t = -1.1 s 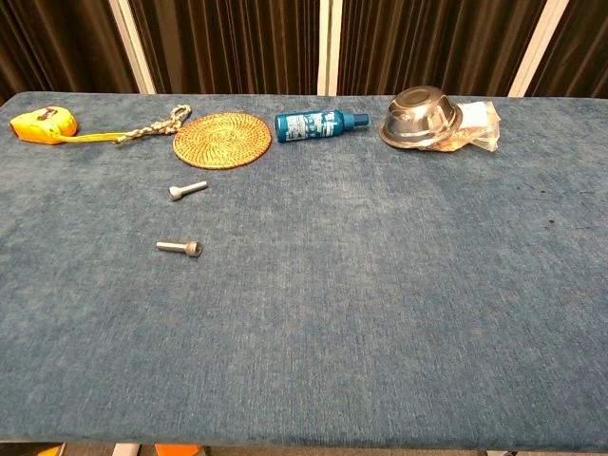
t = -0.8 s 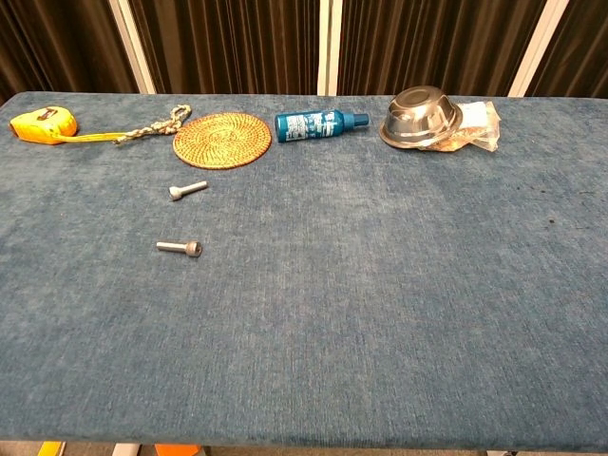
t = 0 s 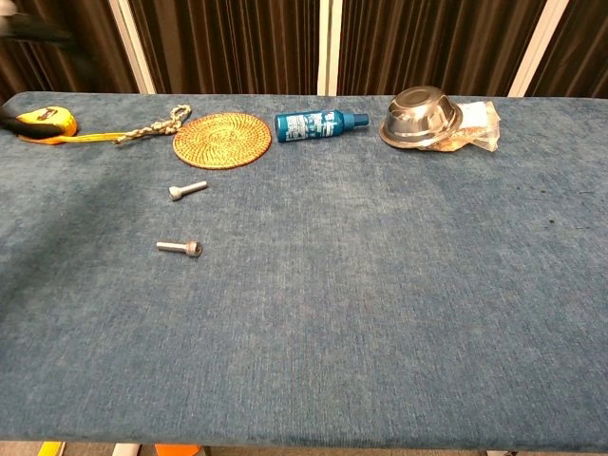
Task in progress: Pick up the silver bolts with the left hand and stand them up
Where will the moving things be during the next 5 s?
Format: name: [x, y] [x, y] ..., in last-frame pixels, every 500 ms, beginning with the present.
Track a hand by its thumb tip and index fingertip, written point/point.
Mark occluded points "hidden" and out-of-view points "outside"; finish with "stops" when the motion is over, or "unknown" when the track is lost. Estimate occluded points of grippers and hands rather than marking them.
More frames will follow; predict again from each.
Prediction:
silver bolt: [187, 191] [187, 191] [187, 191] [188, 191] [187, 196] [188, 197] [190, 196] [197, 189] [207, 179] [207, 177] [202, 177]
white and black robot hand: [59, 130]/[93, 78] [207, 173]/[211, 149] [211, 186]/[200, 177] [212, 191]/[199, 181] [211, 200]/[203, 191] [199, 201]/[203, 189] [204, 201]/[208, 191] [210, 192]/[212, 183] [212, 176]/[215, 166] [209, 172]/[210, 162] [204, 172]/[209, 161]

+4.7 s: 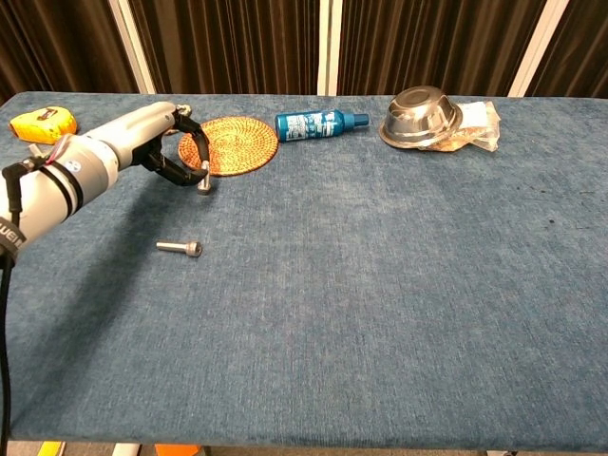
silver bolt: [181, 248] [181, 248] [181, 248] [181, 248] [181, 248] [181, 248] [181, 248] [159, 232] [140, 217] [123, 211] [125, 214]
white and black robot hand: [204, 174]/[206, 164] [204, 171]/[211, 160] [143, 155]/[161, 132] [145, 216]/[158, 196] [160, 245]/[166, 234] [165, 248]/[167, 238] [164, 251]/[166, 240] [142, 229]/[145, 219] [123, 209]/[126, 199] [108, 202]/[113, 194] [113, 206]/[119, 198]

